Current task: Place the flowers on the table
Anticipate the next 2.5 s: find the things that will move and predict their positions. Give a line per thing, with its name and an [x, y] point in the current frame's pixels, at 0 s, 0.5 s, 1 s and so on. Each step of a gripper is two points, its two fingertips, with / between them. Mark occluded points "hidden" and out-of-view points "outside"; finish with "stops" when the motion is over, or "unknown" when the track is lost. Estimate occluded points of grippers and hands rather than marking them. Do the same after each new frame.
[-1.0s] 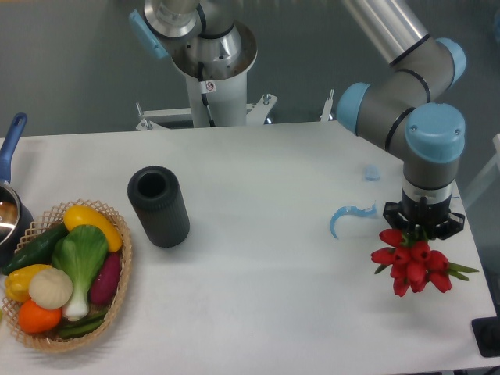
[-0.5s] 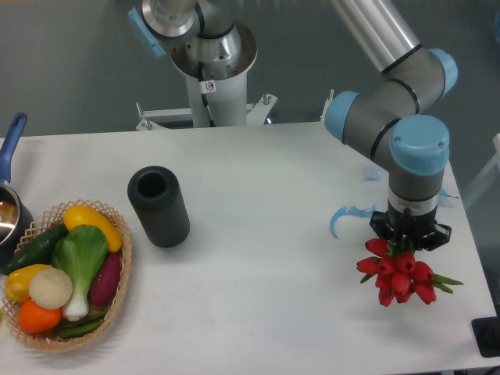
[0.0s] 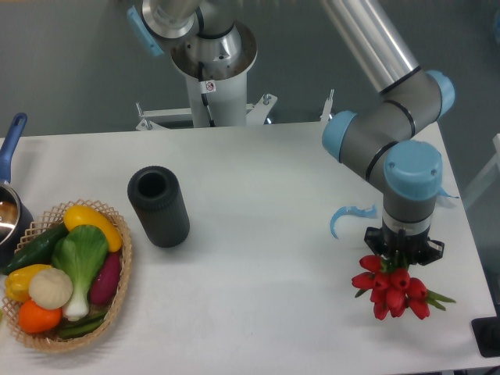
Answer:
bouquet of red tulips: [395, 284] [378, 298] stops
gripper: [409, 267]/[395, 263] [405, 273]/[372, 266] [416, 269]/[370, 262] [456, 242]/[406, 238] [470, 226]/[420, 220] [454, 229]/[410, 214]

